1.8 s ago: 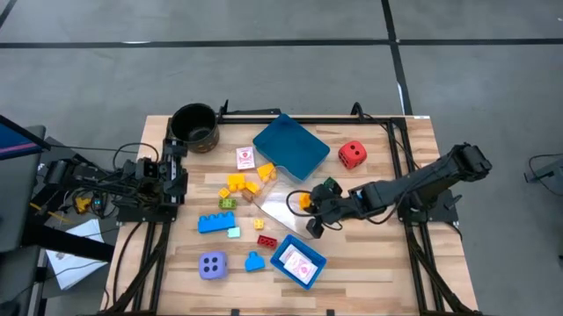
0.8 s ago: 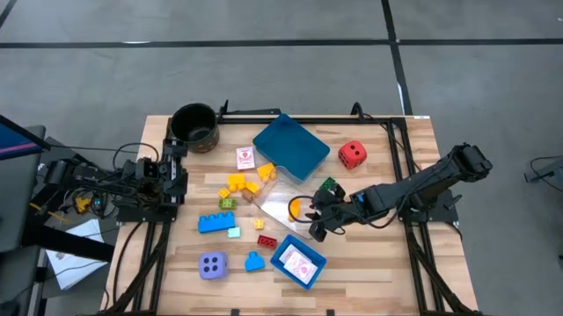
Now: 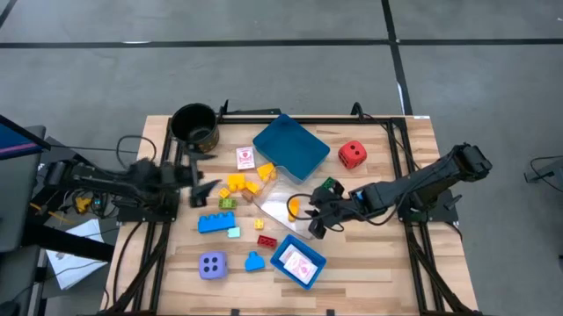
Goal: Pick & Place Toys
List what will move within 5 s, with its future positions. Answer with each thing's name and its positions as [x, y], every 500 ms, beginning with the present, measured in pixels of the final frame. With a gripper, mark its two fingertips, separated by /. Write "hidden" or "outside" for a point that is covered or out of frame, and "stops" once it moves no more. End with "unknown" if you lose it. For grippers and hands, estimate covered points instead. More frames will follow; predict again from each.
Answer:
robot's left gripper: [223, 157]/[226, 179] [231, 157]/[236, 174] [231, 160]/[235, 176] [231, 168]/[234, 183] [236, 171]/[238, 186] [234, 170]/[238, 185] [235, 173]/[237, 188] [235, 174]/[238, 189] stops

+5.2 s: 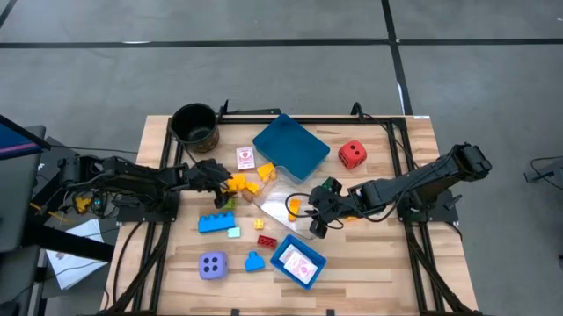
robot's left gripper: [231, 174]/[237, 192] [231, 175]/[236, 189] [231, 176]/[236, 188] [231, 176]/[236, 188] [232, 177]/[236, 187] [234, 170]/[242, 186] [234, 168]/[244, 184] [235, 170]/[246, 186] [236, 171]/[245, 186] [237, 175]/[244, 185] [236, 169]/[243, 180]

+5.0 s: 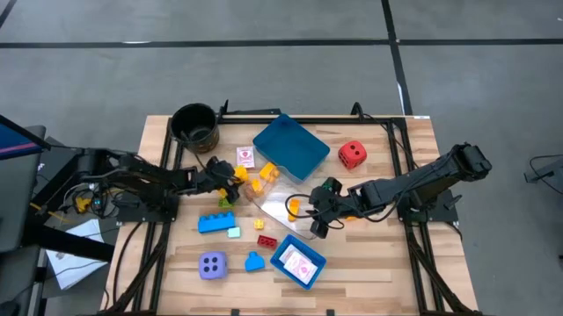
large yellow block: [238, 174] [241, 171] [252, 182] [267, 191] [272, 194] [271, 193] [270, 192] [269, 191] [268, 193] [270, 195] [276, 194]
robot's left gripper: [236, 169]/[243, 180] [242, 169]/[248, 181] [249, 178]/[252, 192] [270, 188]/[273, 202] [273, 189]/[276, 204] [272, 188]/[275, 204] [272, 187]/[275, 203] [271, 185]/[275, 201] [271, 186]/[275, 202] [272, 188]/[275, 204] [270, 183]/[276, 205]

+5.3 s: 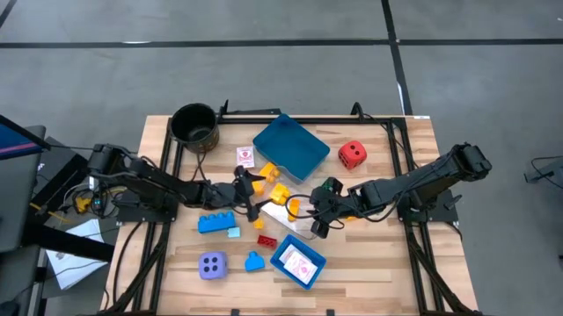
small yellow square brick: hidden [223, 193] [223, 193] [223, 193] hidden [223, 191] [225, 187] [231, 184] [239, 183] [244, 188] [253, 194]
robot's left gripper: [265, 178]/[272, 198] [234, 179]/[240, 196] [224, 181]/[232, 193] [222, 183]/[231, 194] [220, 186]/[229, 197] [219, 185]/[225, 193] [222, 183]/[226, 188] [230, 181]/[234, 186] [240, 181]/[243, 187] [245, 186]/[247, 193] [255, 191]/[256, 199]

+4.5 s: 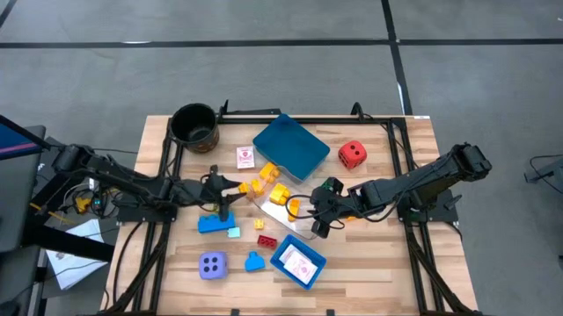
small yellow square brick: [244, 188] [253, 194] [262, 196] [265, 197] [266, 201] [271, 208] stops
robot's left gripper: [245, 186]/[247, 193] [255, 191]/[256, 199] [265, 195]/[266, 203] [265, 195]/[267, 203] [265, 194]/[267, 203] [264, 190]/[266, 199] [251, 175]/[254, 181] [237, 161]/[237, 161] [241, 158]/[241, 158] [243, 162]/[243, 162] [240, 170]/[240, 170]

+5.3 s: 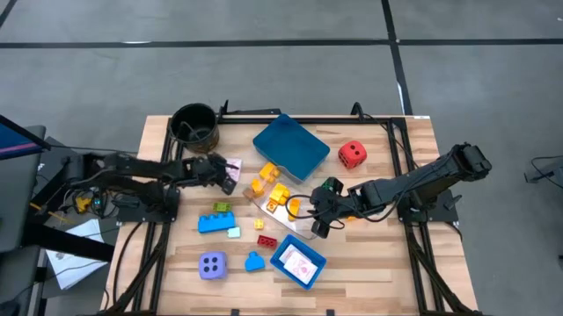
robot's left gripper: [227, 175]/[227, 175] [225, 180]/[225, 180] [231, 172]/[236, 175] [223, 166]/[239, 173] [219, 173]/[237, 179] [224, 171]/[241, 177] [224, 172]/[242, 178] [223, 172]/[241, 178] [217, 174]/[235, 182] stops

